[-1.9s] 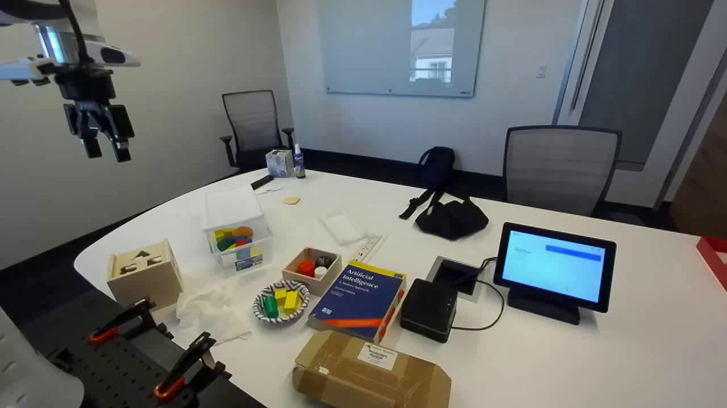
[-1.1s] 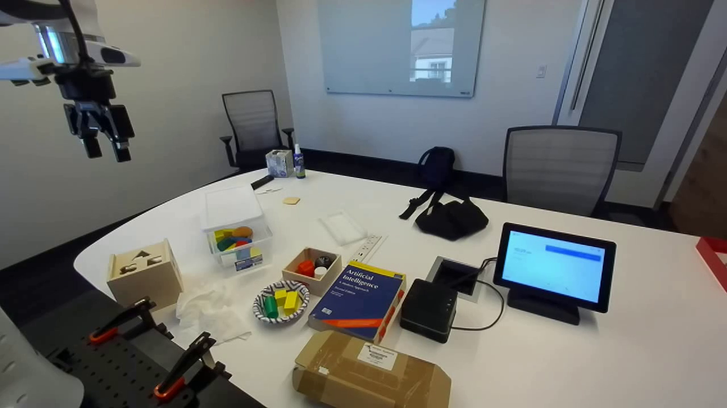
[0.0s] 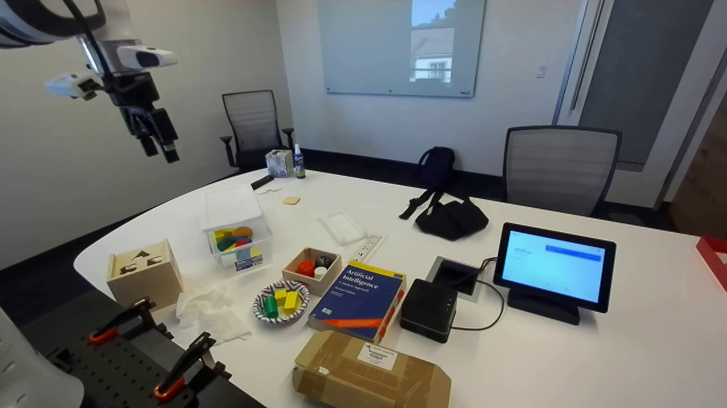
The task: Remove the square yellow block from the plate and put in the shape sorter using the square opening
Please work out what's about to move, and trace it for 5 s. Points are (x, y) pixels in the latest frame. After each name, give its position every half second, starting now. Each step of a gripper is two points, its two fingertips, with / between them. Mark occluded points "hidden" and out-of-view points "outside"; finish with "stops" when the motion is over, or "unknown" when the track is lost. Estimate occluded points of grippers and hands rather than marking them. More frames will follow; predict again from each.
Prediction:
yellow square block: (281, 297) (281, 297) (281, 297) (281, 297) (281, 297) (281, 297) (281, 297) (281, 297) (281, 300) (278, 288) (257, 259)
gripper: (175, 161)/(155, 155) (223, 196)/(210, 182) (248, 231)/(240, 213) (261, 268)/(257, 246) (280, 276)/(277, 255) (284, 297)/(280, 276) (283, 305)/(280, 285) (284, 304)/(281, 287) (283, 305)/(282, 298) (285, 293)/(284, 286) (266, 259)/(264, 252)

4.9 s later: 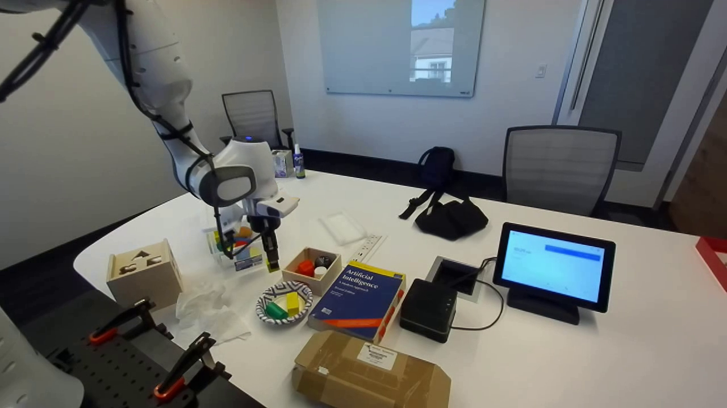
yellow square block: (273, 265) (214, 241) (155, 232) (141, 236) (143, 244) (148, 250) (152, 253) (152, 255) (152, 256) (152, 258) hidden
gripper: (277, 267)/(275, 261) (224, 239)/(220, 234) (154, 230)/(148, 227) (145, 235)/(139, 231) (145, 246)/(141, 242) (155, 249)/(151, 244) (157, 252)/(154, 247) (156, 257)/(153, 252) stops

